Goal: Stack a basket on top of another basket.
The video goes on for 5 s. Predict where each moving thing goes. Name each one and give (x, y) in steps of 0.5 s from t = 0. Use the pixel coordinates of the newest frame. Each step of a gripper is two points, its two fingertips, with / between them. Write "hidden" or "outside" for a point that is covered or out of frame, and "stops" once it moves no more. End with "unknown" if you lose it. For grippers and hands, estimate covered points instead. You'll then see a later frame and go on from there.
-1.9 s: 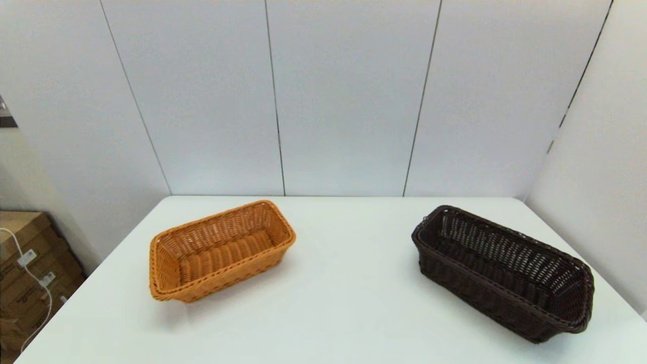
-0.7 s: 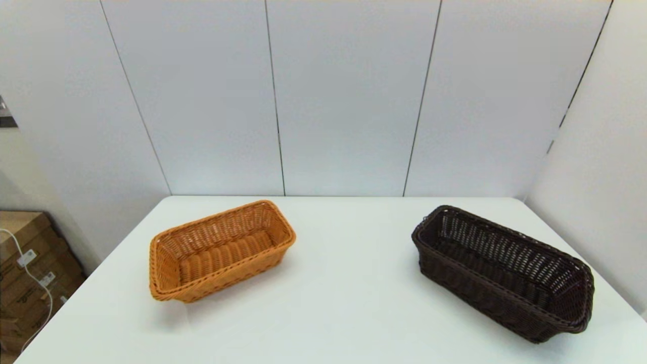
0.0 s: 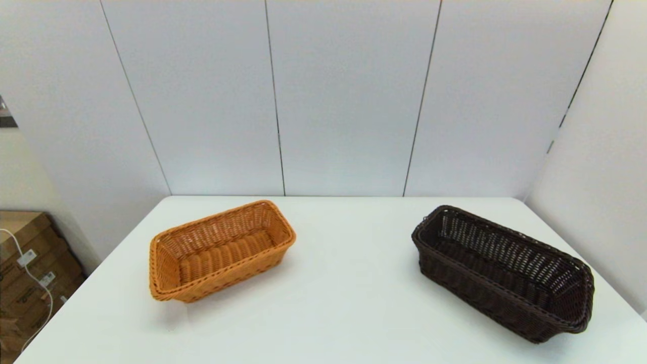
orange wicker basket: (222, 252) (222, 252) (222, 252) (222, 252) (222, 252) (222, 252) (222, 252) (223, 252) (227, 250) (243, 253) (285, 257)
robot's left gripper: outside outside (21, 277)/(94, 282) (71, 259)/(137, 247) (100, 273)/(159, 253) (123, 287)/(176, 267) (136, 296)/(185, 277) (156, 294)/(185, 281) (167, 284)/(175, 280) (185, 278)/(191, 276) (226, 272)/(232, 270)

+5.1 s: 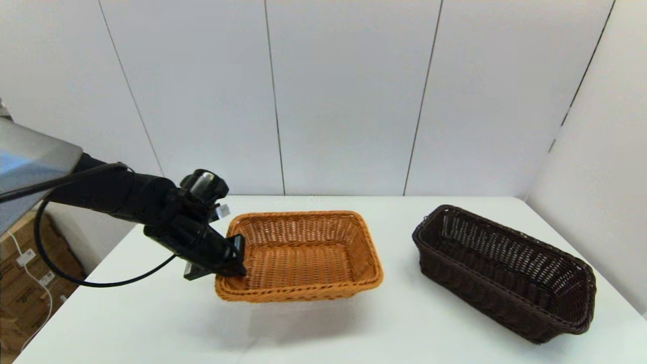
orange wicker basket: (298, 258) (317, 273) (322, 273) stops
robot's left gripper: (239, 274)/(245, 272) (256, 288)/(262, 287) (259, 288)/(264, 287) (254, 290)/(270, 285) (247, 275)/(279, 265) (198, 235)/(243, 229) (36, 318)/(103, 321) outside outside outside outside

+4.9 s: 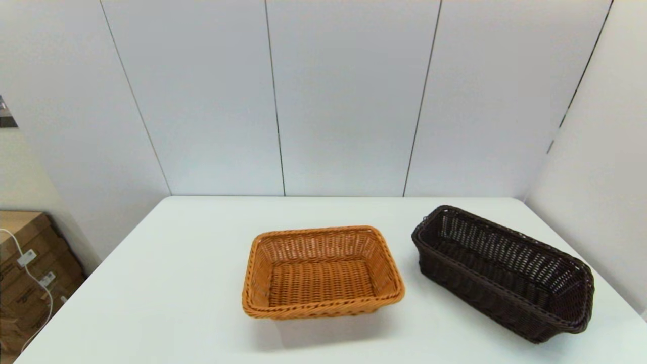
robot's right gripper: outside outside outside outside outside outside (629, 318)/outside (580, 271)/outside (572, 271)/(645, 311) (562, 282)/(632, 324) (540, 287)/(603, 323)

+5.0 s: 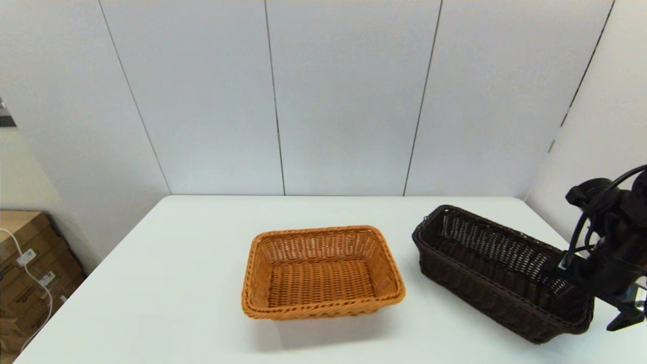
dark brown wicker basket: (503, 273) (502, 272) (501, 271) (505, 266) (520, 251) (530, 234) (523, 211) (483, 254) (431, 287) (378, 274) (343, 263)
robot's right gripper: (540, 287)/(603, 323) (536, 289)/(595, 324) (552, 296)/(585, 316) (567, 302)/(576, 308) (584, 278)/(592, 283) (599, 249)/(607, 254) (587, 225)/(594, 231) (548, 246)/(555, 249) (496, 262)/(502, 263) (440, 241)/(446, 242) (401, 234)/(406, 235)

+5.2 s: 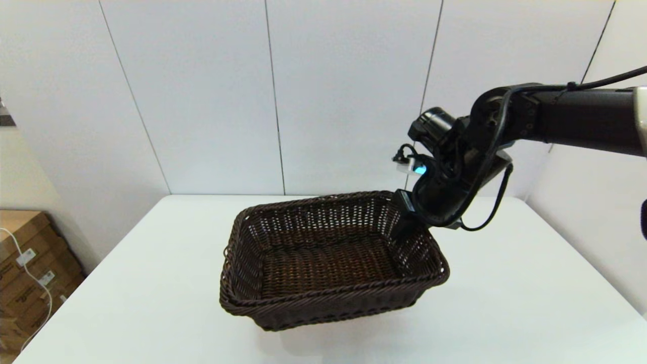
dark brown wicker basket: (331, 260) (325, 255) (319, 249) (319, 252) (318, 253) (314, 248) (314, 246) (313, 244) (314, 248) (316, 250) (316, 256)
robot's right gripper: (392, 237)/(398, 238) (382, 240)/(388, 241) (378, 231)/(383, 232) (376, 232)/(381, 233) (372, 231)/(377, 232) (370, 226)/(375, 227) (370, 224)/(375, 225) (368, 222)/(373, 223) (367, 227)/(372, 228) (368, 229)/(373, 230) (361, 226)/(386, 230)

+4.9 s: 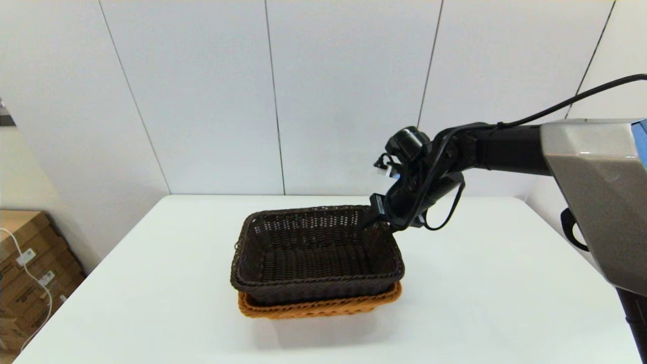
robot's right gripper: (361, 227)/(384, 231) (389, 196)/(420, 206) (459, 168)/(501, 184) (593, 258)/(642, 257) outside outside outside outside outside outside outside

